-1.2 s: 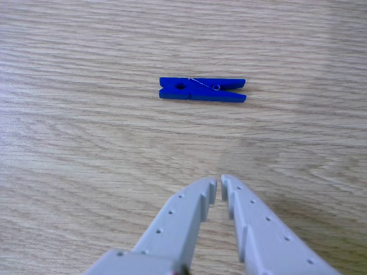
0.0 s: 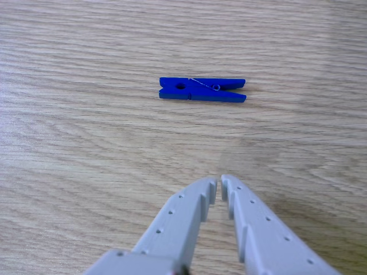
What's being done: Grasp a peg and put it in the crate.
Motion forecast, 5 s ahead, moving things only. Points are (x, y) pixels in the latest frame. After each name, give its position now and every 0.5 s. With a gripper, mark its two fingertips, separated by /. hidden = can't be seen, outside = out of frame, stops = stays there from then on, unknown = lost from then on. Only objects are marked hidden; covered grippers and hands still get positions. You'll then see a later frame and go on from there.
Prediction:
blue clothes peg: (201, 90) (208, 103) (216, 120) (221, 145) (182, 157) (170, 163) (189, 154) (208, 145) (213, 143) (205, 161) (200, 202)
white robot gripper: (215, 179)/(224, 176) (215, 180)/(223, 177) (214, 180)/(223, 178) (184, 180)/(222, 179) (132, 177)/(222, 178) (135, 177)/(223, 178) (164, 177)/(223, 177) (193, 177)/(224, 177) (199, 177)/(224, 177) (189, 177)/(223, 177) (197, 177)/(223, 176)

